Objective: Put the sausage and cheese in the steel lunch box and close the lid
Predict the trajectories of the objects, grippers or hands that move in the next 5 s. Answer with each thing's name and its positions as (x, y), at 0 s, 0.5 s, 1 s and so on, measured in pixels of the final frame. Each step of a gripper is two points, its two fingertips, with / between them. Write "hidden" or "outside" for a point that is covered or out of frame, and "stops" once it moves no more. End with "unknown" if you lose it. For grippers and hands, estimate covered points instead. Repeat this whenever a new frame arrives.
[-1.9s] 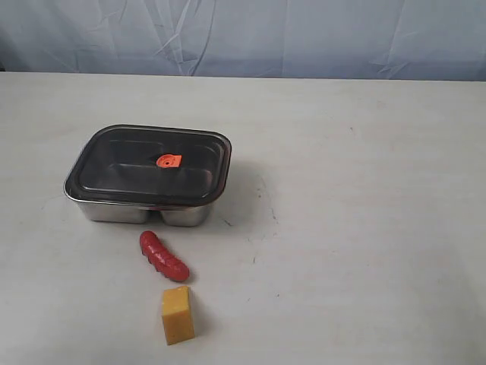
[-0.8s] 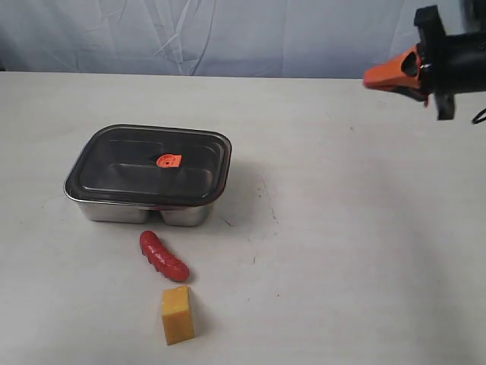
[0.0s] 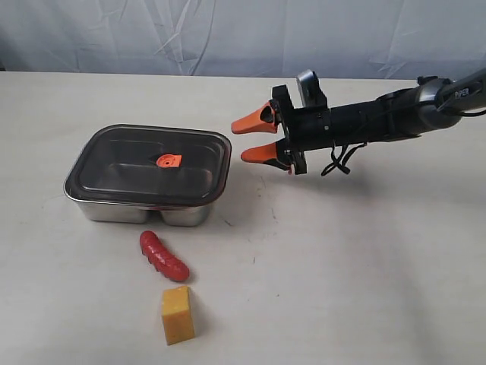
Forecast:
dark translucent lid with orange seal: (150, 165) (149, 165) (148, 164) (147, 160) (148, 144) (165, 104) (233, 58) (285, 90) (321, 128) (299, 172) (282, 206)
robot's right gripper: (231, 126)/(243, 153) (210, 145)/(221, 166) (212, 150)/(218, 162) (212, 152)/(216, 160) (209, 124)/(212, 133) (222, 97)/(224, 105) (287, 41)/(291, 49) (352, 31)/(361, 30) (325, 98)/(330, 88) (275, 178)/(278, 166) (262, 259)/(264, 249)

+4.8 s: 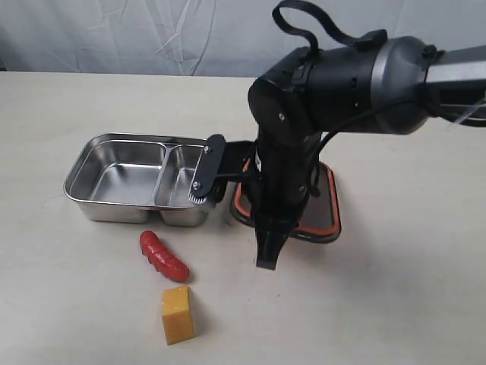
dark translucent lid with orange seal: (286, 199) (275, 217) (274, 227) stops
robot's left gripper: outside outside outside outside outside outside outside (65, 156)/(66, 161) (90, 214)/(114, 214) (117, 251)/(159, 239) (137, 257)/(175, 239)
robot's right gripper: (267, 239)/(270, 225) (249, 259)/(250, 258) (247, 274)/(255, 249) (232, 183)/(237, 177) (288, 109)/(288, 108) (285, 93)/(285, 92) (285, 92)/(286, 92) (292, 95)/(292, 95) (298, 94)/(298, 94) stops

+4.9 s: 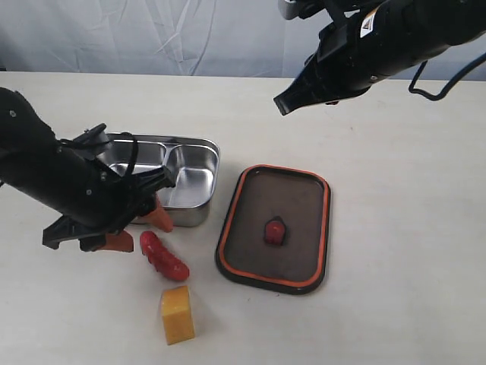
red sausage: (163, 257) (162, 259) (158, 263) (158, 271) (156, 250) (129, 182) (107, 160) (110, 170) (107, 177) (106, 183) (106, 183)
yellow cheese wedge: (178, 315) (178, 315) (178, 315) (180, 322) (181, 326) stops
robot's left gripper: (133, 245)/(171, 226) (138, 267)/(174, 250) (147, 269)/(170, 257) (148, 275)/(172, 263) (146, 247)/(171, 235) (101, 158)/(125, 148) (98, 156)/(121, 149) (97, 163)/(126, 155) (98, 162)/(138, 153) (129, 270)/(177, 263) (154, 307)/(204, 297)
robot's right gripper: (300, 93)/(300, 93) (300, 93)/(300, 93) (301, 97)/(301, 97) (301, 97)/(301, 97) (302, 97)/(302, 97) (302, 97)/(302, 97) (302, 98)/(302, 98) (303, 100)/(303, 100) (317, 97)/(317, 97) (392, 87)/(392, 87) (419, 81)/(419, 81)

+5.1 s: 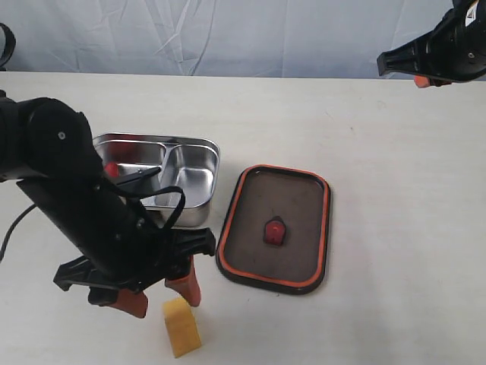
yellow cheese wedge: (181, 326) (181, 326) (180, 326) (175, 328) (168, 310) (171, 213) (163, 153) (171, 166) (182, 179) (191, 186) (191, 186)
robot's left gripper: (151, 312)/(202, 301) (147, 329)/(197, 315) (158, 336)/(207, 323) (155, 347)/(202, 335) (159, 345)/(193, 340) (159, 208)/(191, 208) (149, 138)/(178, 139) (165, 178)/(191, 181) (166, 176)/(194, 180) (170, 167)/(194, 170) (130, 142)/(130, 142)
robot's right gripper: (419, 81)/(419, 81) (420, 83)/(420, 83) (420, 83)/(420, 83) (420, 83)/(420, 83) (420, 83)/(420, 83) (420, 83)/(420, 83) (419, 84)/(420, 84) (418, 85)/(418, 85) (416, 88)/(416, 88) (411, 102)/(411, 102) (335, 169)/(366, 171)

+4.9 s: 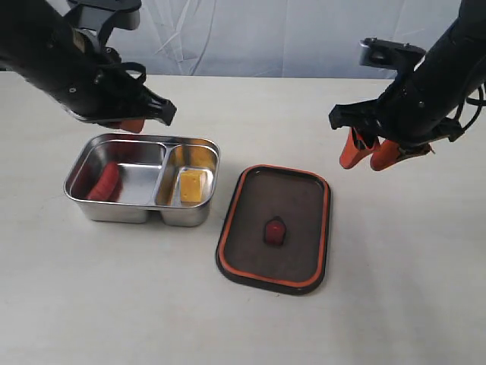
dark translucent lid with orange seal: (274, 229) (274, 229) (275, 230) (276, 230) (283, 233) (284, 182) (254, 144) (237, 127) (219, 110) (200, 101) (186, 101)
robot's left gripper: (142, 127)/(143, 127) (107, 181)/(108, 182) (103, 185)/(104, 186) (103, 186)/(104, 186) (103, 185)/(104, 185) (90, 144)/(129, 150) (101, 115)/(148, 110) (126, 112)/(165, 87) (134, 111)/(172, 87) (135, 109)/(173, 84) (151, 108)/(161, 102)
robot's right gripper: (340, 162)/(371, 164) (327, 167)/(354, 163) (301, 183)/(324, 177) (309, 192)/(326, 185) (314, 190)/(322, 187) (331, 145)/(340, 144) (307, 119)/(316, 120) (297, 103)/(306, 105) (270, 91)/(278, 94) (254, 90)/(262, 93) (242, 85)/(250, 88)

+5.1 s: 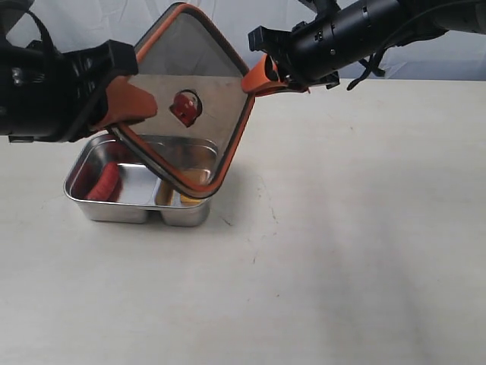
dark translucent lid with orange seal: (183, 101) (176, 98) (152, 94) (126, 75) (138, 100) (150, 114) (155, 96) (163, 79) (168, 72) (170, 67) (163, 80)
robot's left gripper: (148, 110)/(158, 105) (140, 108)/(150, 106) (116, 105)/(127, 109) (75, 63)/(82, 77) (98, 108)/(100, 122) (98, 104)/(99, 118) (95, 86)/(97, 100) (105, 72)/(107, 86) (109, 66)/(112, 81) (108, 67)/(112, 82) (91, 54)/(115, 123)
robot's right gripper: (242, 85)/(250, 88) (240, 85)/(250, 89) (241, 73)/(265, 85) (261, 44)/(282, 66) (240, 32)/(252, 67) (241, 62)/(253, 94) (243, 73)/(257, 105) (239, 59)/(250, 93) (218, 57)/(225, 80) (218, 50)/(222, 67) (217, 52)/(220, 64)

